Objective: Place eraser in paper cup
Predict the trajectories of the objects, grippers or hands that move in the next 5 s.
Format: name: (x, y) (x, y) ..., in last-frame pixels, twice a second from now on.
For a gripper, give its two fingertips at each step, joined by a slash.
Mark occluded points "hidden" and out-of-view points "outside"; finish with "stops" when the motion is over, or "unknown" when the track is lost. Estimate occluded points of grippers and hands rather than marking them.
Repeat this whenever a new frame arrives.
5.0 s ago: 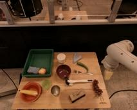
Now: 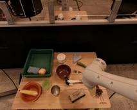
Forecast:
robot's right gripper: (91, 94)/(79, 80) (88, 95)/(76, 82) (86, 96)/(74, 83) (85, 97)/(73, 84) (84, 97)/(72, 85) (84, 98)/(72, 86) (83, 99)/(71, 87) (83, 99)/(72, 87) (82, 100)/(72, 88) (80, 96)/(75, 91) (82, 98)/(73, 89)

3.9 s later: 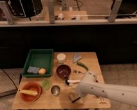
wooden block eraser: (77, 96) (77, 96) (77, 96) (77, 95) (78, 94) (78, 93) (79, 92) (79, 90) (80, 89) (80, 88) (81, 87)
robot's right gripper: (83, 100)/(71, 88) (80, 96)/(75, 90) (81, 98)/(74, 90) (85, 100)/(73, 88) (83, 103)/(72, 90) (81, 104)/(73, 89) (80, 102)/(74, 92) (80, 98)/(77, 93) (79, 93)/(79, 92) (80, 92)/(79, 91) (80, 89)/(80, 88)

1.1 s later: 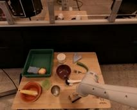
wooden block eraser: (77, 96) (78, 95) (78, 94) (78, 92) (79, 91) (79, 90) (80, 89) (80, 88) (81, 87) (81, 86) (82, 85)
robot's right gripper: (82, 98)/(73, 89) (85, 101)/(73, 88) (83, 104)/(73, 90) (80, 103)/(73, 89) (80, 102)/(75, 91) (79, 96)/(78, 94) (80, 93)/(79, 92) (80, 91)/(79, 90) (81, 88)/(80, 87) (81, 86)/(81, 85) (81, 83)/(81, 82)

